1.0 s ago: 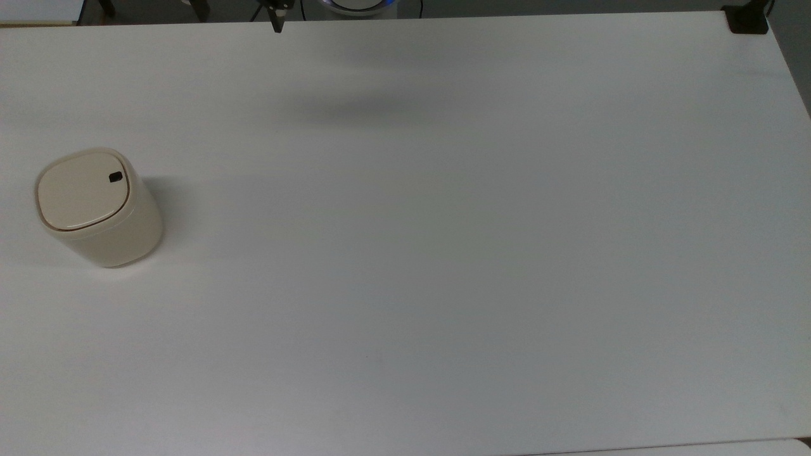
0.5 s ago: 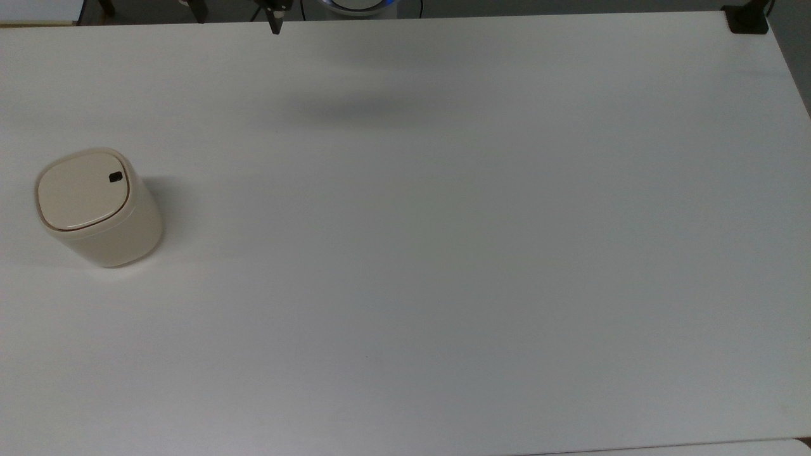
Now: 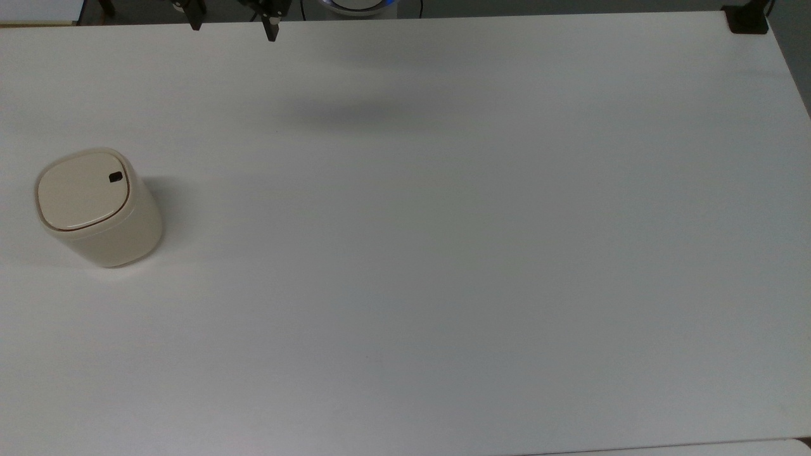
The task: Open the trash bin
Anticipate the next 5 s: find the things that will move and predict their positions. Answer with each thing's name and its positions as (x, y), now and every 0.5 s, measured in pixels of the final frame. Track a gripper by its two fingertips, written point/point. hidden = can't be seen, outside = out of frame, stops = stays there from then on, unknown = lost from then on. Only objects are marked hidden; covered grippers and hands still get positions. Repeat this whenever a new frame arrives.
beige trash bin lid: (82, 191) (82, 191) (82, 191) (82, 191) (82, 191) (82, 191) (82, 191) (82, 192) (77, 190) (51, 183) (29, 179)
gripper: (202, 30)/(269, 40) (216, 34)/(284, 42) (216, 32)/(285, 39) (208, 54)/(278, 63) (190, 102)/(211, 105) (112, 149)/(113, 149) (92, 161)/(93, 161) (104, 186)/(104, 186) (104, 188)/(105, 188) (122, 132)/(125, 134) (245, 68)/(295, 75)

